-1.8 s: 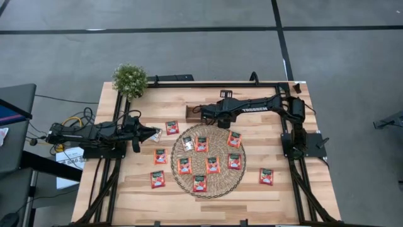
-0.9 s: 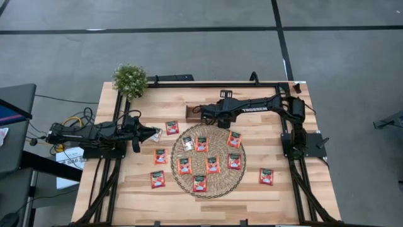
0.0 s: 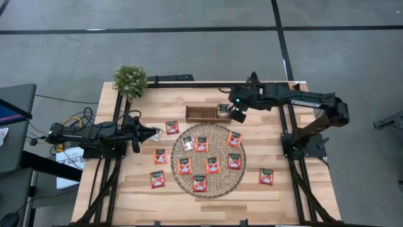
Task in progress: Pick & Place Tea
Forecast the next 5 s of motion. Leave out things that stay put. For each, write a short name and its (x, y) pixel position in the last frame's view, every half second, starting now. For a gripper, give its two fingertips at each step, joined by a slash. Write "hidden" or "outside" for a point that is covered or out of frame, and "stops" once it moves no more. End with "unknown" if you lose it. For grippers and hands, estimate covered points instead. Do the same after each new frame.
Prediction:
robot's left gripper: (156, 131)/(156, 133) (157, 130)/(157, 131) (162, 126)/(162, 128) (159, 128)/(160, 130) (157, 122)/(160, 127) (157, 122)/(160, 131) (156, 124)/(158, 132) (154, 125)/(155, 133) (157, 125)/(157, 132) (158, 128)/(158, 132) (154, 127)/(154, 127)
robot's right gripper: (237, 101)/(238, 97) (238, 120)/(239, 117) (236, 112)/(238, 110) (237, 116)/(237, 114) stops

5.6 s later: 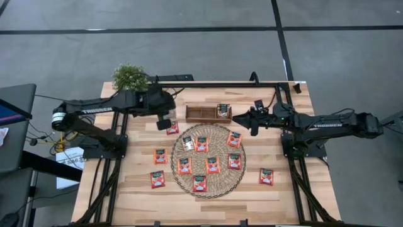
white tea bag: (169, 114) hidden hidden hidden hidden hidden hidden hidden hidden (202, 118) (203, 118)
robot's left gripper: (172, 107)/(172, 107) (193, 112)/(193, 112) (197, 111)/(197, 111) (197, 111)/(197, 111) (197, 111)/(197, 111) (196, 108)/(196, 108) (196, 108)/(196, 108) (195, 109)/(195, 109) (198, 112)/(198, 112) stops
robot's right gripper: (232, 119)/(232, 117) (211, 118)/(212, 114) (200, 116)/(201, 111) (197, 113)/(198, 109) (199, 113)/(199, 112) (201, 112)/(201, 112) (201, 109)/(201, 109) (205, 115)/(205, 113) (202, 113)/(203, 108) (202, 109)/(202, 107) (201, 108)/(201, 108)

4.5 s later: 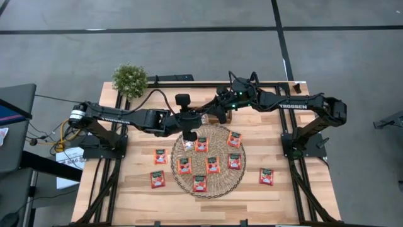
white tea bag: (202, 118) (203, 118) (204, 109) (220, 100) (223, 105) (223, 106) (222, 107) stops
robot's left gripper: (200, 111)/(200, 111) (199, 110)/(199, 110) (190, 100)/(190, 101) (173, 102)/(173, 102) (165, 109)/(165, 110) (158, 111)/(158, 111) (158, 112)/(158, 112) (158, 112)/(159, 113) (159, 113)/(159, 113) (160, 112)/(161, 113) (162, 116)/(162, 116)
robot's right gripper: (202, 109)/(202, 107) (201, 108)/(201, 108) (205, 103)/(205, 103) (223, 96)/(223, 96) (226, 102)/(226, 102) (223, 104)/(223, 104) (222, 105)/(222, 105) (223, 105)/(223, 105) (224, 106)/(224, 106) (223, 107)/(226, 104) (223, 106)/(226, 102)

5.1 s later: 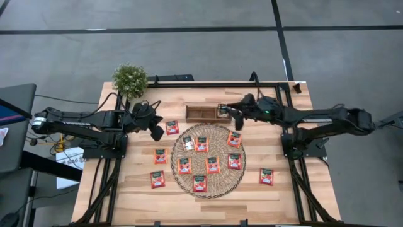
white tea bag: (188, 144) (188, 144) (188, 144) (188, 144) (188, 144) (188, 144) hidden hidden hidden (192, 137) (198, 129)
robot's left gripper: (163, 118)/(163, 118) (180, 129)/(180, 130) (188, 132)/(188, 133) (191, 138)/(191, 139) (188, 139)/(188, 139) (187, 134)/(189, 140) (187, 135)/(189, 141) (187, 138)/(189, 142) (188, 139)/(188, 140) (191, 133)/(191, 133) (204, 120)/(204, 121)
robot's right gripper: (225, 110)/(227, 106) (228, 127)/(228, 123) (237, 126)/(238, 122) (239, 131)/(239, 127) (241, 129)/(241, 125) (241, 129)/(241, 125) (241, 129)/(241, 125) (241, 129)/(241, 125) (241, 129)/(241, 125) (241, 129)/(241, 125) (237, 127)/(237, 123)

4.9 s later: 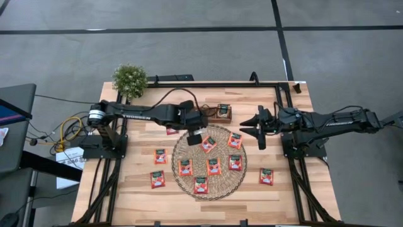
white tea bag: (198, 129) hidden hidden hidden hidden hidden hidden (216, 110) (222, 107) (225, 106) (225, 106)
robot's left gripper: (199, 123)/(199, 123) (209, 118)/(209, 118) (211, 117)/(211, 117) (210, 116)/(210, 116) (210, 116)/(210, 116) (210, 116)/(210, 116) (209, 111)/(210, 116) (188, 107)/(190, 114) (181, 109)/(185, 115) (170, 106)/(175, 112) (167, 105)/(172, 111)
robot's right gripper: (239, 129)/(240, 124) (227, 124)/(227, 118) (216, 119)/(217, 113) (213, 117)/(213, 112) (213, 115)/(214, 114) (213, 114)/(213, 114) (214, 112)/(214, 112) (222, 106)/(222, 106) (227, 104)/(227, 104) stops

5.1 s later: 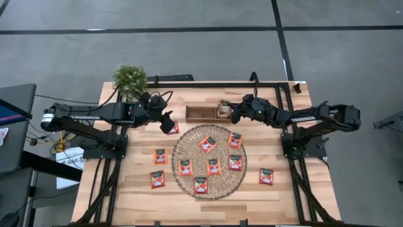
robot's right gripper: (228, 104)/(228, 104) (225, 107)/(225, 107) (226, 105)/(227, 105) (227, 105)/(227, 105) (226, 106)/(229, 104) (223, 102)/(225, 99) (224, 101)/(227, 98) (225, 103)/(228, 100) (221, 100)/(224, 97) (219, 105)/(221, 102) (219, 105)/(222, 101)

